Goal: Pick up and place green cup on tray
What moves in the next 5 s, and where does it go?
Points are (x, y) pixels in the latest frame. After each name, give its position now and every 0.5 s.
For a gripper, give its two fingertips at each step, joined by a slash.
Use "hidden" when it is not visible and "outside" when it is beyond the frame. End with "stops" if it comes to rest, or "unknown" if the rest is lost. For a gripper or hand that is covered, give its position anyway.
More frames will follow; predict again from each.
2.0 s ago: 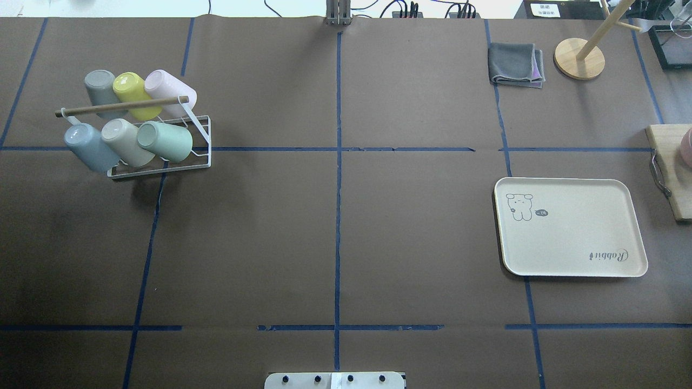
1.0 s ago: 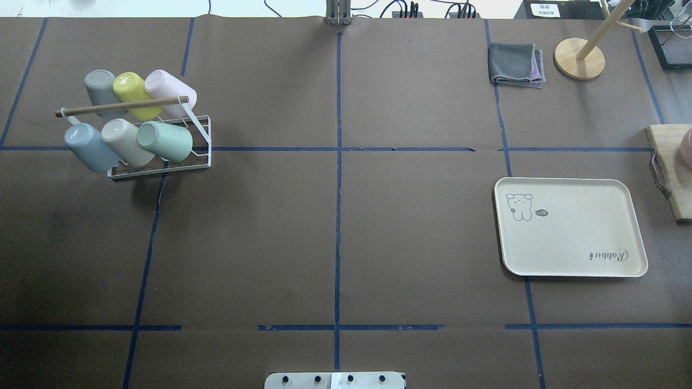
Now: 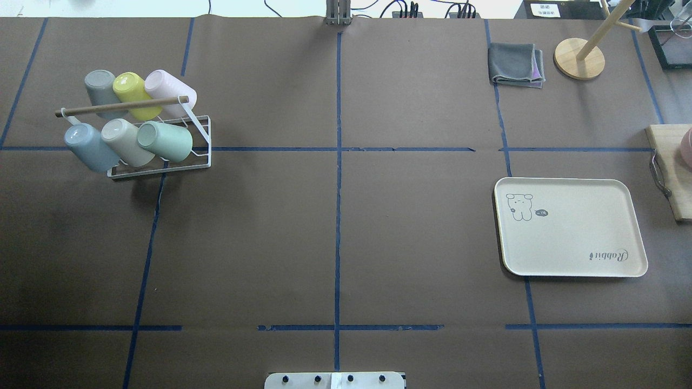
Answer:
cream rectangular tray: (570, 227) (570, 227) (570, 227) (570, 227) (570, 227) (570, 227) (570, 227) (570, 227) (573, 227) (571, 225) (553, 207)
robot's right gripper: outside outside outside (650, 199)/(689, 206) (626, 221)/(664, 225) (617, 232)/(655, 234) (619, 236)/(657, 239) (619, 237)/(654, 239) (626, 240)/(639, 240) (629, 238)/(633, 238) (625, 232)/(628, 232)

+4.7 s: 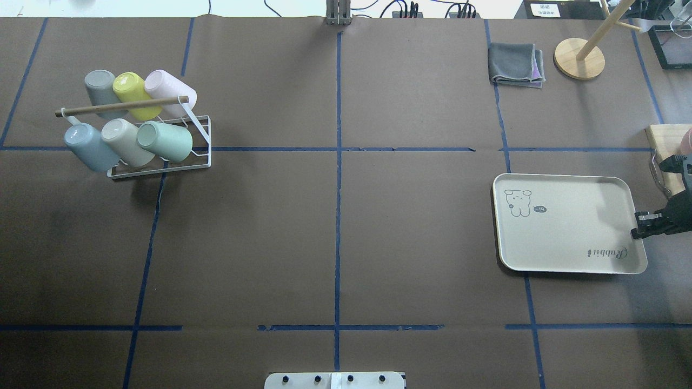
cream rectangular tray: (569, 224) (539, 190) (508, 157) (453, 144) (383, 181) (347, 213) (335, 227) (333, 224) (333, 219) (332, 211) (334, 212)
robot's right gripper: (628, 236)/(631, 237) (622, 218)/(624, 218) (599, 180)/(601, 180) (523, 168)/(525, 169) (451, 200)/(453, 200) (412, 235)/(414, 235) (404, 239)/(406, 240) (403, 238)/(405, 238) (402, 231)/(404, 231) (400, 223)/(402, 224) (401, 223)/(403, 223)

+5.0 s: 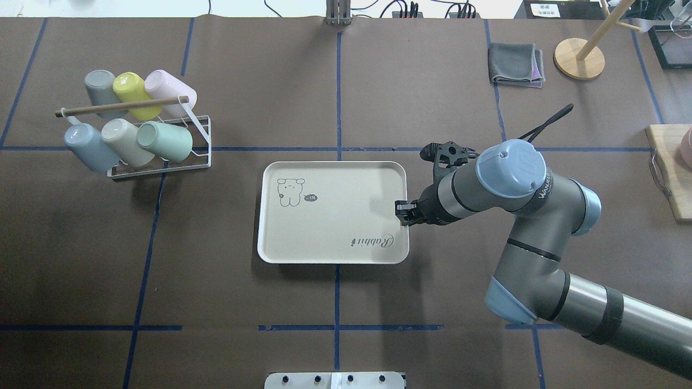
robot's left gripper: outside outside outside outside outside outside outside/(28, 114) (67, 78)/(63, 136) (133, 96)/(103, 139) (163, 124)/(129, 159) (179, 135)/(147, 166)
robot's right gripper: (401, 223)/(403, 223) (392, 221)/(414, 223) (390, 208)/(427, 213) (418, 182)/(458, 190) (461, 157)/(505, 160) (502, 144)/(547, 142) (546, 145)/(591, 140) (595, 145)/(640, 139) (639, 141)/(681, 136) (652, 139)/outside (653, 139)/outside

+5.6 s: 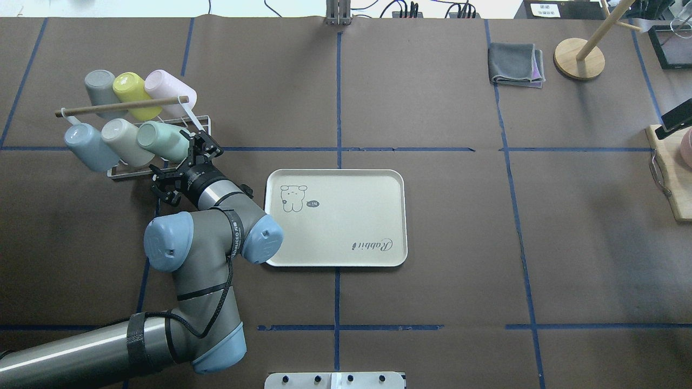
green cup: (164, 140) (164, 140) (164, 140) (164, 139) (161, 133) (158, 131) (159, 128) (157, 126) (150, 120) (134, 110) (115, 95)
robot's left gripper: (181, 135)/(153, 166) (175, 124)/(149, 156) (175, 124)/(150, 155) (172, 122)/(150, 150) (168, 118)/(148, 141) (165, 117)/(145, 140) (165, 114)/(144, 137) (166, 112)/(144, 135) (158, 106)/(136, 131) (144, 96)/(120, 122) (132, 75)/(118, 110)

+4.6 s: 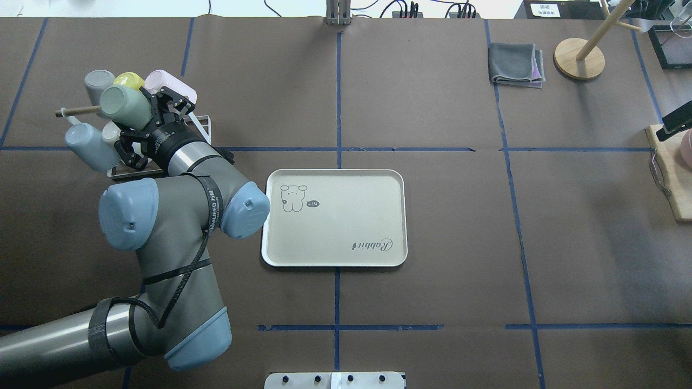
green cup: (130, 108) (124, 99) (182, 131) (239, 158) (296, 186) (328, 203) (339, 212) (341, 206) (340, 201) (337, 197) (335, 194)
robot's left gripper: (141, 91)/(118, 118) (134, 78)/(124, 114) (184, 116)/(195, 152) (248, 157)/(269, 185) (308, 180)/(331, 202) (317, 200)/(339, 220) (332, 206)/(354, 225) (335, 199)/(358, 218) (333, 194)/(356, 211) (329, 190)/(352, 207) (326, 187)/(350, 205)

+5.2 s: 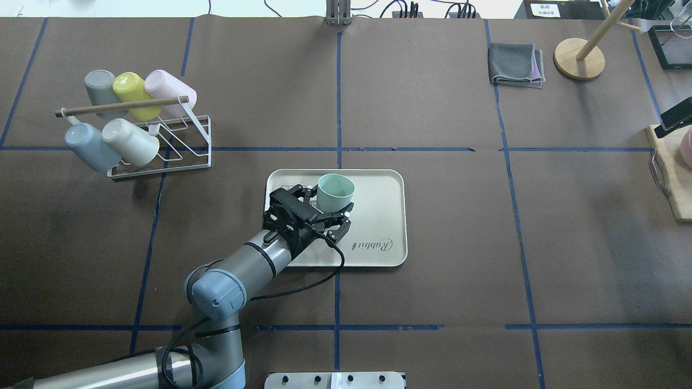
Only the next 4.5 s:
robot's left gripper: (324, 187)/(350, 205) (324, 186)/(350, 205) (320, 183)/(350, 205) (318, 180)/(350, 203) (322, 170)/(355, 193) (325, 146)/(360, 172) (293, 100)/(330, 127) (184, 41)/(220, 63) (13, 10)/(49, 29) outside
robot's right gripper: (652, 137)/outside (652, 137)/outside (652, 137)/outside (652, 137)/outside (652, 137)/outside (652, 136)/outside (651, 135)/(691, 131) (651, 133)/(691, 129) (655, 126)/outside (666, 116)/outside

